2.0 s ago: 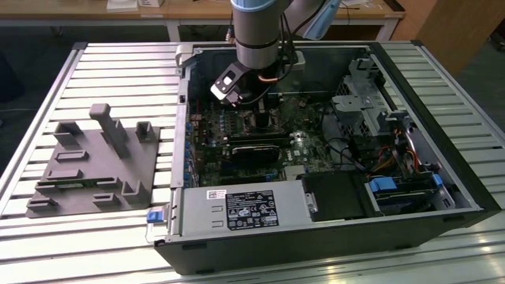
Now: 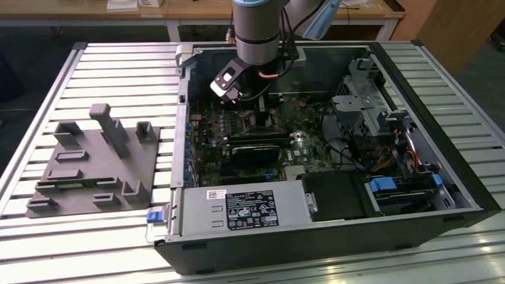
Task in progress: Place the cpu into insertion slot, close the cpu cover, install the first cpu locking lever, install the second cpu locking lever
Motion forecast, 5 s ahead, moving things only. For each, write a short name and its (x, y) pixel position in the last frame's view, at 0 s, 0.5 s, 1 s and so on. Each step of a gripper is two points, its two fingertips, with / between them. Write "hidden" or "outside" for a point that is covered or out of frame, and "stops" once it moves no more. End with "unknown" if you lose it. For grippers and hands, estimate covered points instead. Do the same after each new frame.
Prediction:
gripper: (260, 129)/(259, 119) (260, 126)/(259, 122) (260, 124)/(260, 124) (260, 124)/(260, 124) (260, 124)/(260, 124) (260, 122)/(260, 122) (260, 119)/(260, 119) (261, 115)/(261, 115) (261, 111)/(261, 111) (262, 108)/(262, 108) (264, 108)/(264, 108)

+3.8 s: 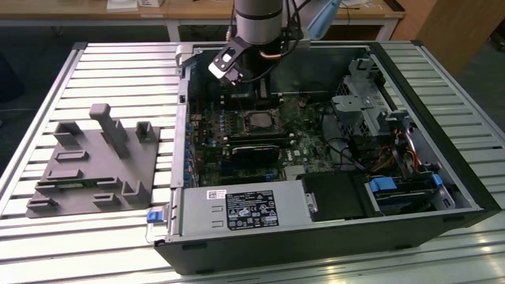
gripper: (261, 113)/(261, 112) (261, 109)/(261, 109) (263, 108)/(263, 108) (264, 108)/(264, 107) (265, 108)/(265, 107) (265, 108)/(265, 107) (265, 108)/(265, 107) (265, 107)/(265, 107) (265, 106)/(265, 106) (266, 106)/(266, 106) (271, 106)/(271, 105)

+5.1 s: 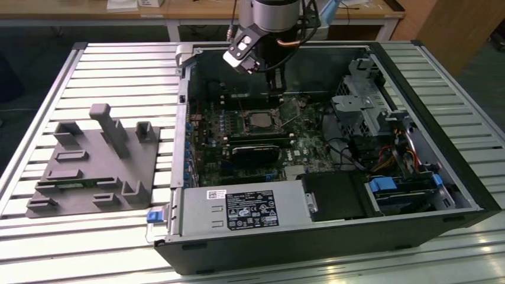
gripper: (273, 105)/(273, 105) (280, 105)/(280, 105) (287, 105)/(287, 105) (294, 104)/(294, 104) (300, 104)/(300, 104) (303, 105)/(303, 104) (305, 106)/(305, 106) (306, 108)/(306, 108) (307, 110)/(307, 109) (307, 110)/(307, 109) (303, 110)/(303, 110)

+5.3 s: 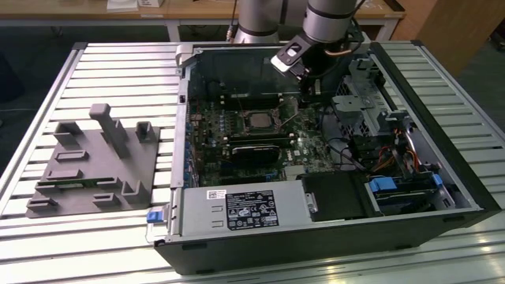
metal CPU socket cover: (286, 111) (284, 110) (282, 110) (282, 110) (279, 109) (273, 110) (263, 118) stops
gripper: (301, 110)/(301, 110) (296, 111)/(296, 111) (293, 111)/(293, 111) (292, 111)/(292, 111) (288, 111)/(288, 111) (282, 111)/(282, 111) (277, 112)/(277, 111) (274, 112)/(274, 112) (273, 112)/(273, 112) stops

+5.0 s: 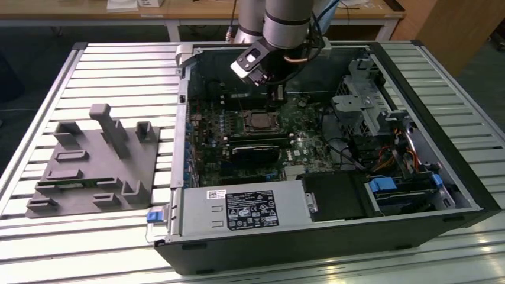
gripper: (270, 115)/(270, 114) (268, 116)/(268, 116) (265, 117)/(265, 117) (262, 118)/(262, 118) stops

